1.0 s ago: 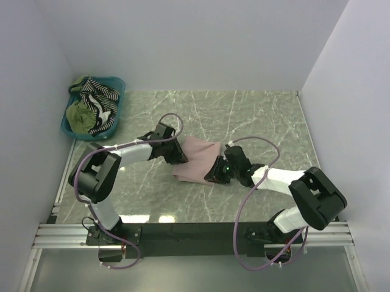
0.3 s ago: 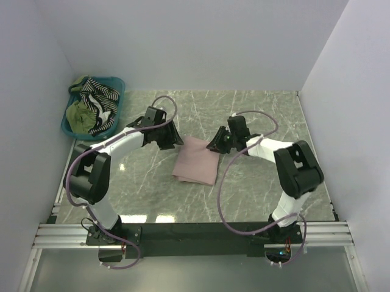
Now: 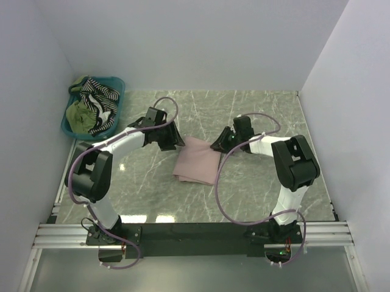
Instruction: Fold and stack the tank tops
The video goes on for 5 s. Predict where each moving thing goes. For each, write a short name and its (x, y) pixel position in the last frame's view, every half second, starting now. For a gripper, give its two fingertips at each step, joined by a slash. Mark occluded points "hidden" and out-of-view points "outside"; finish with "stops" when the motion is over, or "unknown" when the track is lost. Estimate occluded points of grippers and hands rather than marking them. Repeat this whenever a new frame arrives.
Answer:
folded pink tank top: (197, 161) (197, 161) (197, 161) (197, 161) (197, 161) (197, 160) (199, 159) (210, 151) (226, 134) (245, 126) (259, 119)
robot's left gripper: (176, 148)/(184, 145) (168, 157)/(175, 152) (152, 141)/(160, 135) (169, 161)/(177, 156) (172, 165)/(180, 161) (176, 168)/(184, 164) (179, 167)/(187, 163) (167, 151)/(174, 146) (168, 147)/(176, 143) (170, 146)/(178, 142) (171, 145)/(179, 141)
robot's right gripper: (211, 147)/(214, 149) (203, 140)/(209, 140) (201, 160)/(209, 157) (212, 167)/(224, 169) (208, 176)/(219, 180) (209, 165)/(220, 171) (208, 161)/(208, 161) (221, 148)/(221, 148) (238, 134)/(238, 134) (256, 135)/(256, 135) (271, 127)/(271, 127)

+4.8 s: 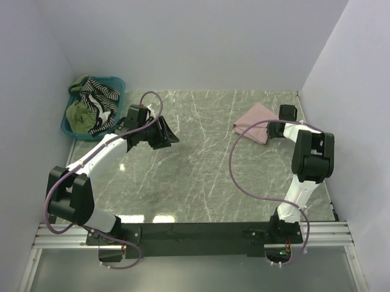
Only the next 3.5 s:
folded pink tank top: (257, 123) (263, 114) (269, 106) (274, 104) (276, 104) stops
robot's left gripper: (171, 145)/(179, 141) (171, 145)/(179, 141) (172, 146)/(180, 142) (173, 147)/(181, 144) (173, 147)/(181, 143) (172, 142)/(179, 138) (162, 142)/(169, 138) (147, 137)/(155, 131)
robot's right gripper: (268, 130)/(268, 130) (273, 121)/(273, 121) (277, 113)/(277, 113) (286, 110)/(286, 110) (289, 104)/(281, 118) (285, 115)/(280, 131) (274, 128)/(277, 145) (221, 142)/(237, 151)

